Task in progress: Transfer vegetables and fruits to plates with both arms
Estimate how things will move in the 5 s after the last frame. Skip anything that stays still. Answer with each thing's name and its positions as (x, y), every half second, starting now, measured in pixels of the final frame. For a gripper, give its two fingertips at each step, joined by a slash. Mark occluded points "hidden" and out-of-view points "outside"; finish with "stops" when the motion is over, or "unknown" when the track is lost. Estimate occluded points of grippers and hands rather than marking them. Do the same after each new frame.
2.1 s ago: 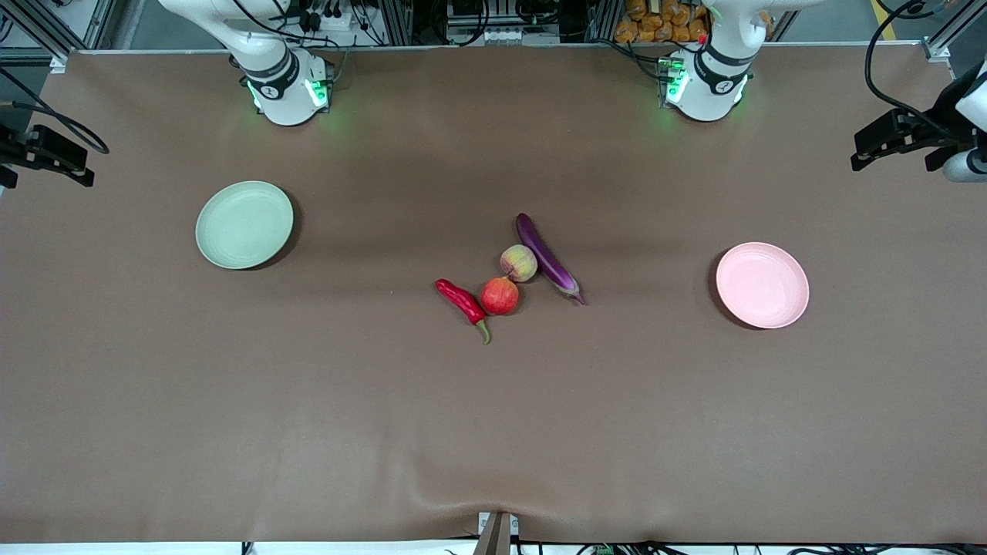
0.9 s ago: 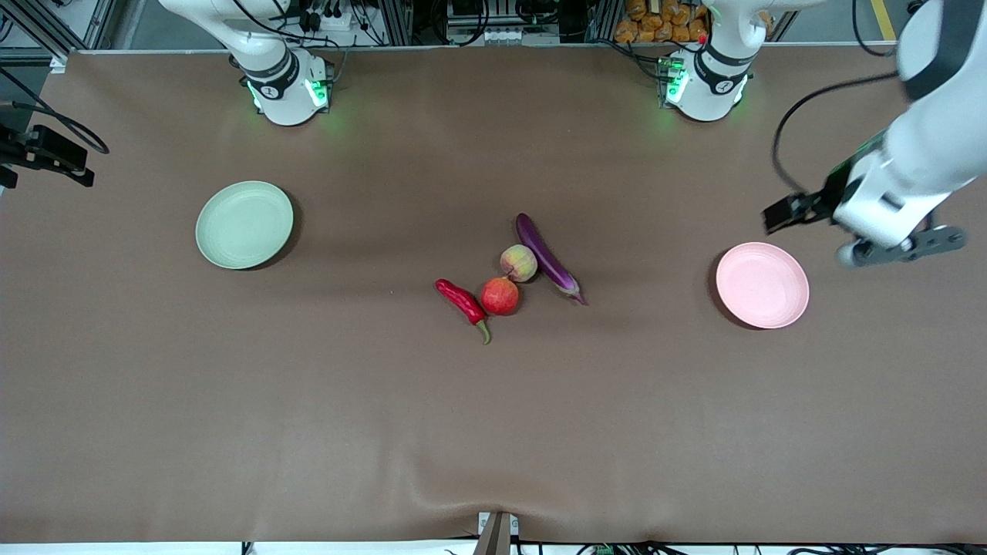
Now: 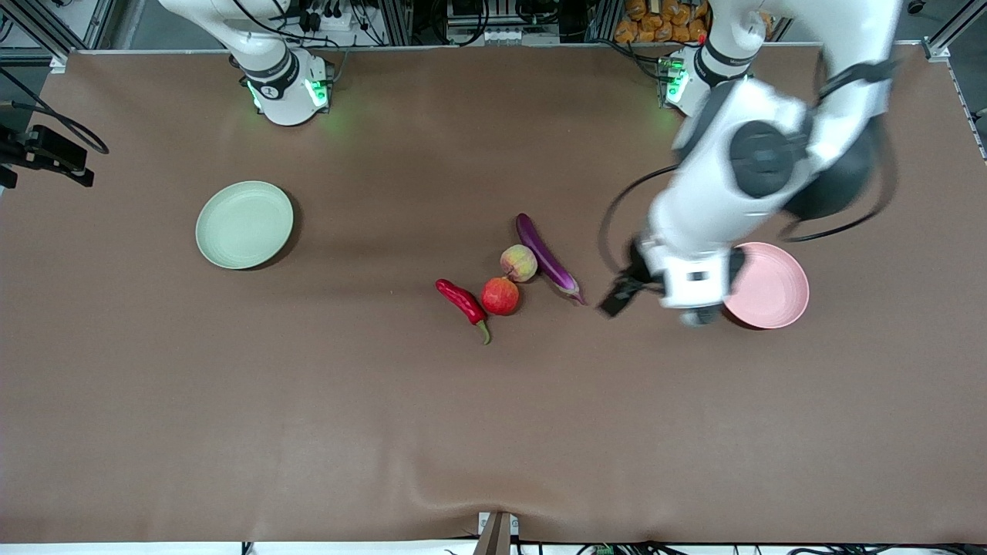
red chili pepper: (463, 305) (463, 305) (460, 302) (457, 298) (453, 290) (452, 289) (454, 286) (485, 291) (556, 313) (641, 330) (733, 315)
robot's left gripper: (603, 308)/(632, 267) (492, 337)/(511, 299) (451, 334)/(468, 302) (430, 316)/(450, 288) (434, 303)/(454, 275) (436, 302)/(456, 274) (449, 291)/(458, 278) (461, 297)/(467, 285) (545, 323)/(549, 307) (632, 348)/(640, 333) (733, 323)/(746, 312)
robot's right gripper: (19, 182)/(90, 181) (17, 182)/(88, 181) (15, 182)/(86, 181) (16, 182)/(87, 181) (16, 184)/(87, 183) (32, 192)/(100, 190) (44, 197)/(112, 193) (106, 238)/(164, 232) (176, 244)/(233, 238) (343, 295)/(389, 305) (440, 314)/(474, 337)

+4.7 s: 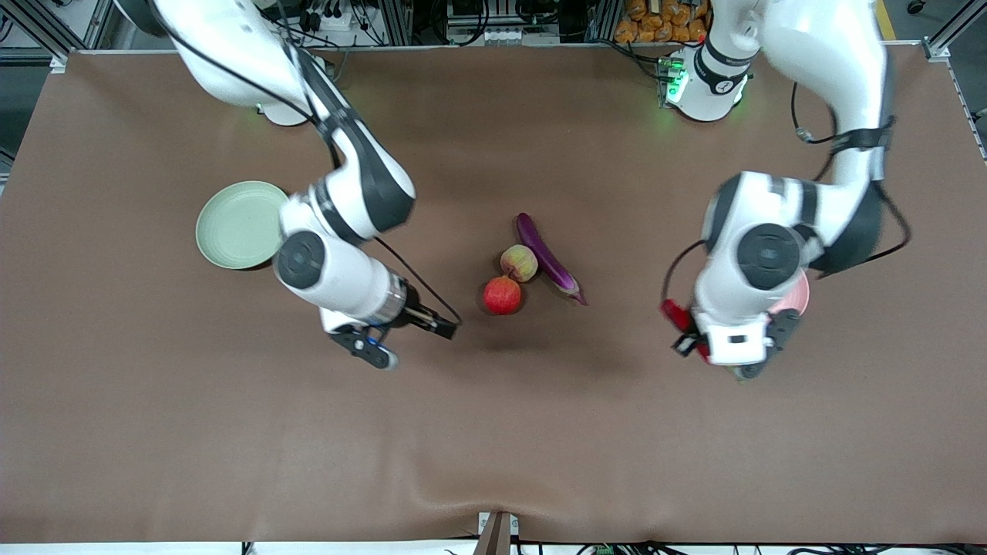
red chili pepper: (694, 335) (771, 297) (805, 290) (809, 293) (794, 292) (788, 290) hidden (785, 290) stops
red pomegranate: (501, 294) (501, 294) (501, 294) (497, 297) (470, 314) (400, 322) (292, 278) (226, 239) (216, 232) stops
robot's left gripper: (686, 342)/(697, 328) (763, 301)/(778, 293) (797, 293)/(812, 287) (798, 298)/(812, 292) (779, 295)/(793, 291) (770, 297)/(800, 288) (750, 303)/(792, 291) (698, 305)/(739, 286) (617, 308)/(654, 285) (565, 308)/(597, 282) (551, 298)/(580, 271)
robot's right gripper: (412, 311)/(450, 331) (455, 306)/(489, 328) (480, 295)/(514, 315) (483, 287)/(517, 305) (475, 300)/(504, 316) (396, 322)/(430, 332) (256, 279)/(293, 278) (210, 233)/(245, 226) (198, 235)/(228, 226) (198, 225)/(226, 216) (198, 226)/(230, 216)

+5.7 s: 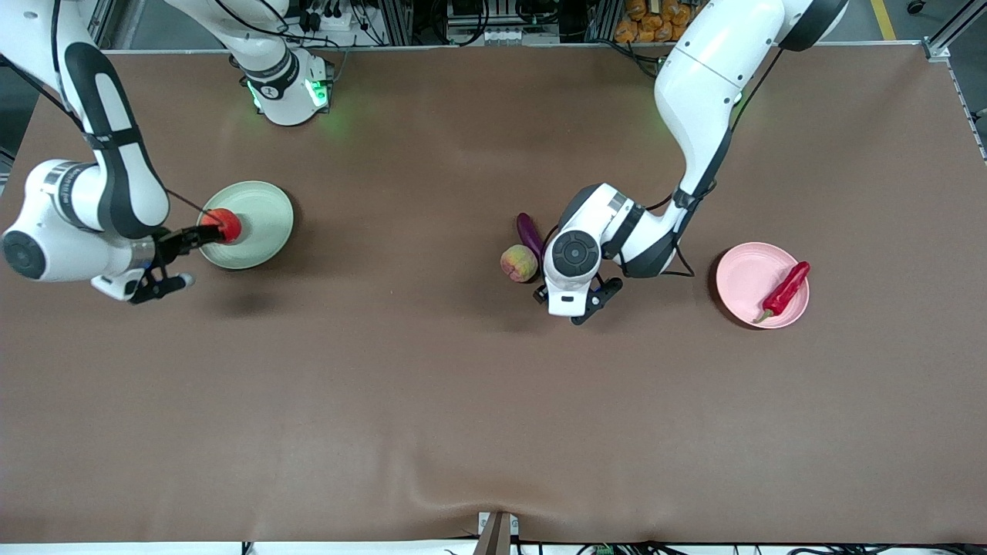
purple eggplant: (547, 259) (547, 259) (568, 236) (633, 231) (749, 261) (766, 281) (752, 284) (744, 283) stops
yellow-pink peach: (518, 264) (518, 264) (518, 264) (518, 264) (520, 264) (523, 264) (521, 263) (503, 266) (456, 267) (410, 268) (319, 254)
robot's left gripper: (547, 292)/(576, 265) (553, 286)/(568, 270) (572, 265)/(584, 256) (637, 269)/(652, 261) (755, 300)/(771, 293) (770, 318)/(786, 313) (749, 315)/(766, 314) (736, 314)/(752, 313) (734, 310)/(750, 310) (725, 311)/(767, 312) (735, 315)/(782, 314)
robot's right gripper: (188, 246)/(222, 233) (224, 269)/(263, 263) (324, 240)/(364, 248) (397, 241)/(428, 261) (483, 229)/(505, 258) (502, 235)/(520, 265) (509, 239)/(527, 269) (513, 243)/(530, 272) (514, 247)/(530, 269) (441, 247)/(466, 267) (312, 247)/(343, 255)

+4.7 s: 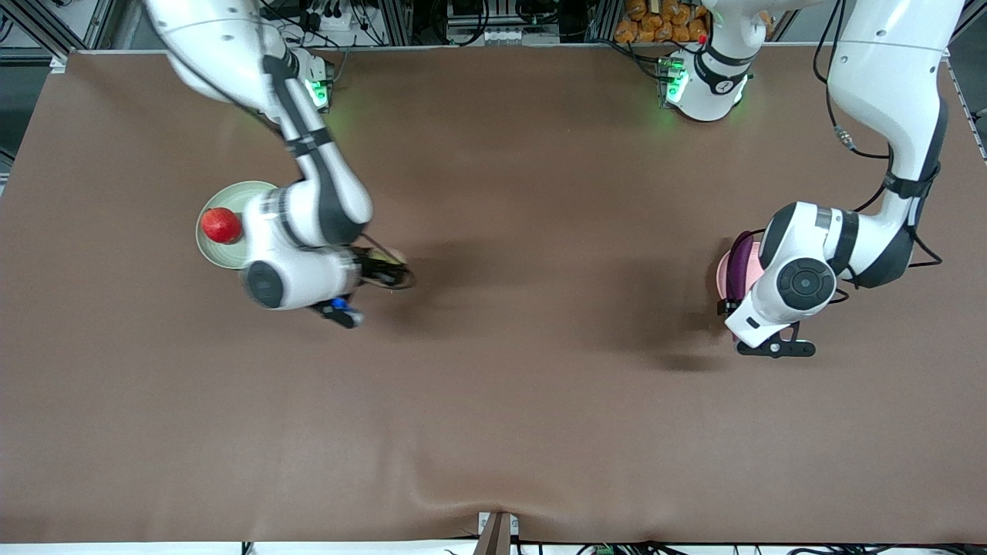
yellow-pink peach: (387, 268) (292, 242) (265, 226) (269, 217) (270, 207) stops
robot's left gripper: (731, 313)/(777, 312) (735, 319)/(784, 317) (744, 310)/(798, 305) (756, 278)/(814, 277) (788, 250)/(849, 252) (799, 235)/(862, 236) (802, 217)/(865, 218) (821, 174)/(889, 176) stops
robot's right gripper: (378, 252)/(407, 267) (268, 230)/(296, 234) (259, 219)/(286, 221) (250, 219)/(284, 220) (233, 265)/(271, 261) (163, 332)/(213, 321) (102, 311)/(156, 298) (66, 216)/(130, 216) (97, 195)/(156, 197) (75, 200)/(135, 203) (48, 199)/(109, 204)

